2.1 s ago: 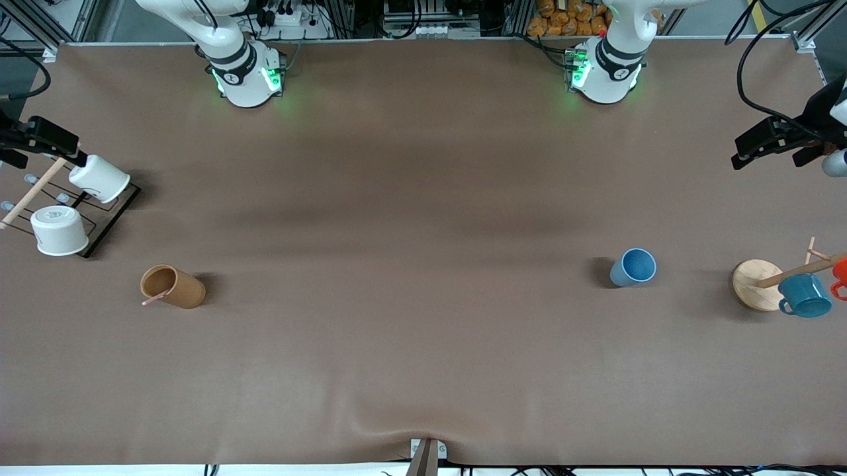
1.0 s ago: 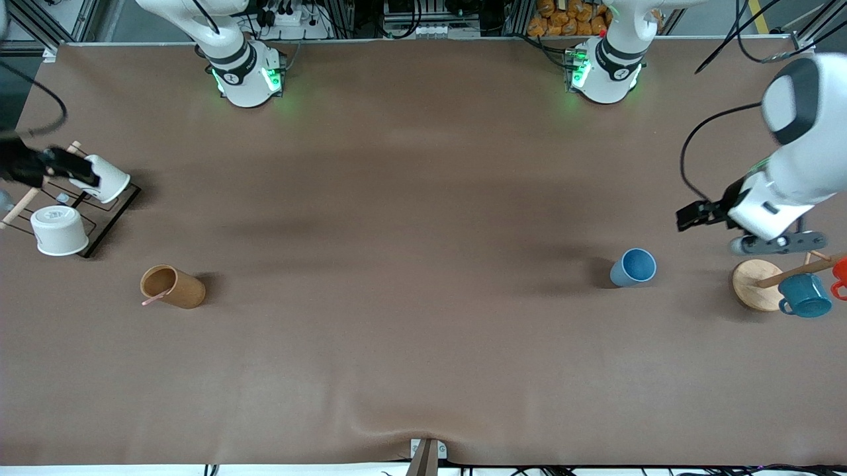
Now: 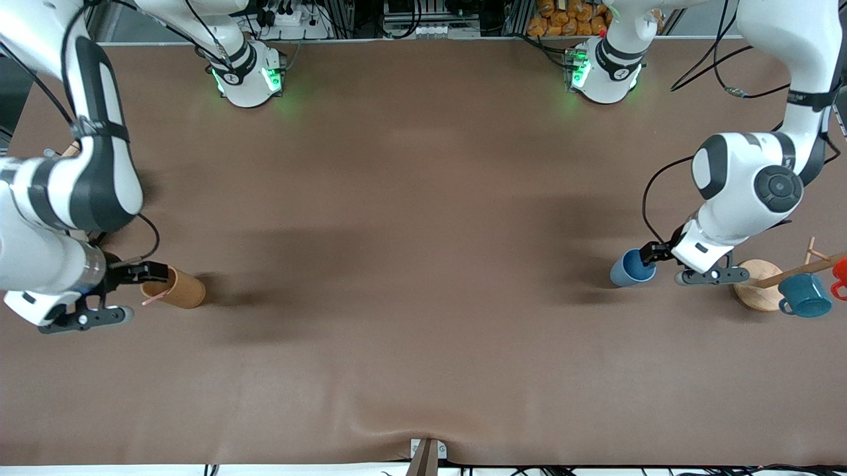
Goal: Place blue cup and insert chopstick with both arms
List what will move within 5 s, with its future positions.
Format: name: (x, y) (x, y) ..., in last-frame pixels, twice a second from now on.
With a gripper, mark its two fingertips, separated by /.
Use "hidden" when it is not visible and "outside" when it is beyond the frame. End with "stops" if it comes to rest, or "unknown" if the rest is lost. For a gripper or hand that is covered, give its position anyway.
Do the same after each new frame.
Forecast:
blue cup: (633, 267) (632, 267) (621, 267) (579, 260) (499, 239) (428, 219) (421, 216) stops
pink chopstick: (163, 296) (163, 296) (163, 296) (163, 296) (162, 295) (159, 292) (134, 278) (144, 257) (242, 217) (329, 195) (400, 196)
robot's left gripper: (645, 263)/(677, 262) (644, 264)/(663, 263) (645, 268)/(647, 268) (597, 263)/(599, 263) (510, 239)/(512, 239) (441, 215)/(443, 215) (418, 214)/(436, 213) (466, 240)/(509, 232) (605, 231)/(655, 218) (693, 209)/(744, 198) (723, 186)/(776, 180)
robot's right gripper: (115, 285)/(161, 278) (132, 304)/(176, 296) (135, 304)/(174, 298) (144, 303)/(160, 301) (144, 303)/(157, 301) (147, 300)/(151, 299) (115, 290)/(120, 289) (103, 258)/(109, 256) (207, 220)/(212, 217) (331, 178)/(335, 174) (401, 184)/(405, 181)

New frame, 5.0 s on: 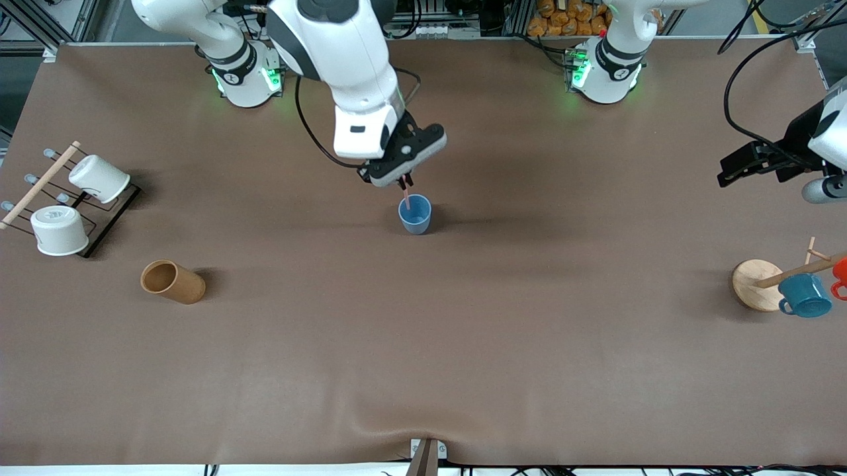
pink chopstick: (406, 196) (415, 203) hidden hidden hidden hidden (418, 222) stops
robot's left gripper: (722, 183)/(776, 178) (722, 175)/(776, 171) (723, 173)/(778, 168) (722, 174)/(777, 170) (722, 175)/(777, 171) (723, 176)/(777, 171) (721, 175)/(776, 171) (716, 169)/(772, 166) (728, 165)/(786, 161) (728, 157)/(786, 154) (727, 154)/(784, 150)
robot's right gripper: (403, 185)/(406, 182) (414, 190)/(418, 188) (413, 203)/(417, 201) (413, 211)/(419, 208) (389, 210)/(421, 195) (258, 228)/(307, 221) (111, 217)/(163, 213) (48, 178)/(101, 177) (43, 172)/(94, 173) (40, 166)/(91, 167) (38, 164)/(89, 166)

